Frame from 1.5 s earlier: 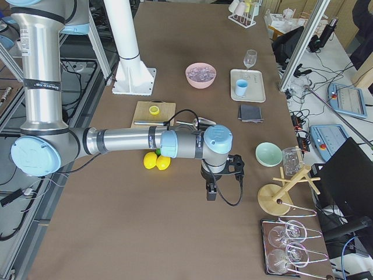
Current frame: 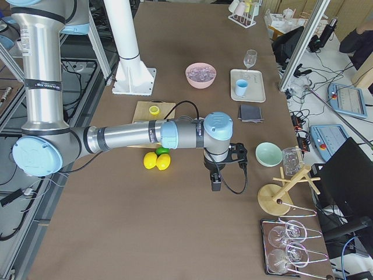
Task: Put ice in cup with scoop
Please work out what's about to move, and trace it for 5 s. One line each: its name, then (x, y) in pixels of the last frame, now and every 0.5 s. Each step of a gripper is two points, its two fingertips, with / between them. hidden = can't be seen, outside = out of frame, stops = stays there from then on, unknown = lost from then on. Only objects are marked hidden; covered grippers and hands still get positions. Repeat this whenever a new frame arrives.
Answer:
metal scoop: hidden hidden (200, 124) (200, 124) (200, 124) (200, 124) (200, 124) (200, 124) (200, 124) (200, 124) (205, 118)
robot's left gripper: outside outside outside outside/(204, 0) (207, 5)/(204, 9) (206, 17)/(201, 19) (205, 31)/(197, 33) (206, 42)/(196, 43) (205, 51)/(193, 52) (205, 56)/(194, 55) (207, 59)/(195, 58)
robot's right gripper: (212, 168)/(214, 188) (210, 143)/(212, 161) (204, 118)/(204, 133) (194, 110)/(193, 122) (187, 113)/(186, 125) (184, 118)/(183, 129) (183, 119)/(181, 129) (182, 121)/(181, 127) (182, 121)/(181, 126) (181, 122)/(181, 125) (185, 118)/(185, 121)

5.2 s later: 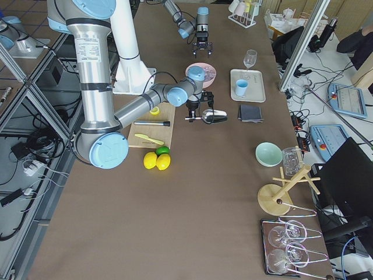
metal scoop: (210, 117) (216, 113) (220, 108) (215, 98) (212, 93) (209, 90) (206, 86) (203, 80) (199, 74) (196, 68) (196, 68)
robot's left gripper: (207, 59)/(196, 59) (211, 60)/(199, 60) (209, 62)/(197, 62) (207, 65)/(195, 64) (207, 66)/(195, 66) stops
robot's right gripper: (191, 119)/(191, 122) (204, 123)/(205, 125) (204, 117)/(206, 119) (202, 106)/(205, 107) (199, 101)/(202, 102) (200, 99)/(204, 100) (197, 92)/(201, 93) (189, 76)/(192, 76) (186, 70)/(189, 71) (188, 64)/(191, 65) (188, 63)/(192, 64)

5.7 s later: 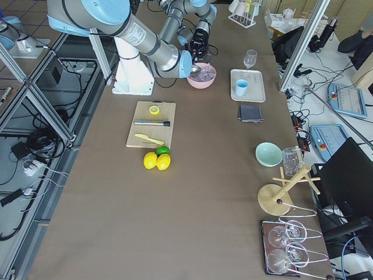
metal scoop: (195, 68) (196, 70) (196, 73) (197, 75) stops
robot's right gripper: (188, 63)/(192, 64) (191, 67)/(194, 68) (193, 70)/(196, 71) (193, 72)/(196, 73) (193, 77)/(197, 78) (194, 82)/(197, 82) (194, 85)/(197, 85) stops

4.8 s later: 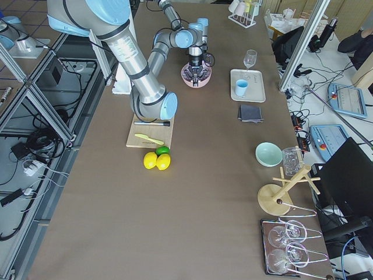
metal scoop: (196, 78) (197, 78) (197, 78) (198, 77) (199, 77) (200, 77) (202, 76) (203, 76) (206, 74) (211, 73) (218, 73)
robot's right gripper: (194, 86)/(197, 86) (194, 86)/(197, 86) (196, 86)/(200, 85) (198, 85)/(201, 85) (197, 85)/(200, 85) (198, 85)/(201, 85) (199, 85)/(202, 85) (200, 86)/(203, 86) (202, 84)/(205, 84) (204, 83)/(207, 84) (207, 84)/(210, 85)

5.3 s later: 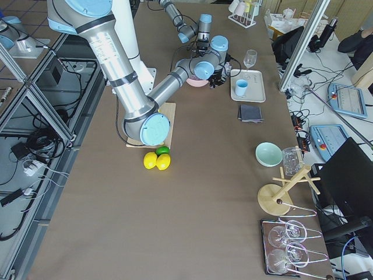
metal scoop: (222, 73) (230, 75) (238, 77) (238, 77) (235, 76) (232, 76) (229, 76) (227, 77) (226, 77) (225, 79) (223, 89)
clear ice cube: (227, 68) (235, 72) (242, 76) (241, 76) (238, 76) (236, 76) (233, 77) (227, 79) (220, 82) (215, 85) hidden
robot's left gripper: (205, 67)/(193, 66) (206, 61)/(194, 59) (204, 51)/(193, 49) (202, 42)/(192, 41) (203, 31)/(194, 32) (205, 19)/(197, 22) (206, 10)/(199, 14) (206, 1)/(201, 7) outside/(201, 3) outside outside
robot's right gripper: (211, 85)/(214, 87) (216, 84)/(219, 86) (224, 80)/(226, 82) (223, 79)/(225, 81) (219, 75)/(221, 77) (215, 76)/(216, 78) (213, 75)/(215, 77) (213, 72)/(215, 74) (213, 74)/(215, 76) (212, 75)/(214, 77) (208, 83)/(210, 85)

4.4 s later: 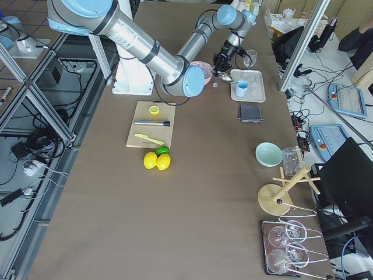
metal scoop: (225, 77) (223, 87) (221, 97) (218, 107) (209, 115) (205, 118) (202, 121) stops
robot's right gripper: (213, 74)/(215, 76) (210, 80)/(212, 82) (202, 94)/(203, 97) (198, 105)/(198, 107) (189, 111)/(189, 114) (184, 116)/(183, 118) (183, 119)/(183, 122) (183, 120)/(183, 122) (183, 120)/(182, 122) (183, 115)/(182, 125) (186, 112)/(185, 123)

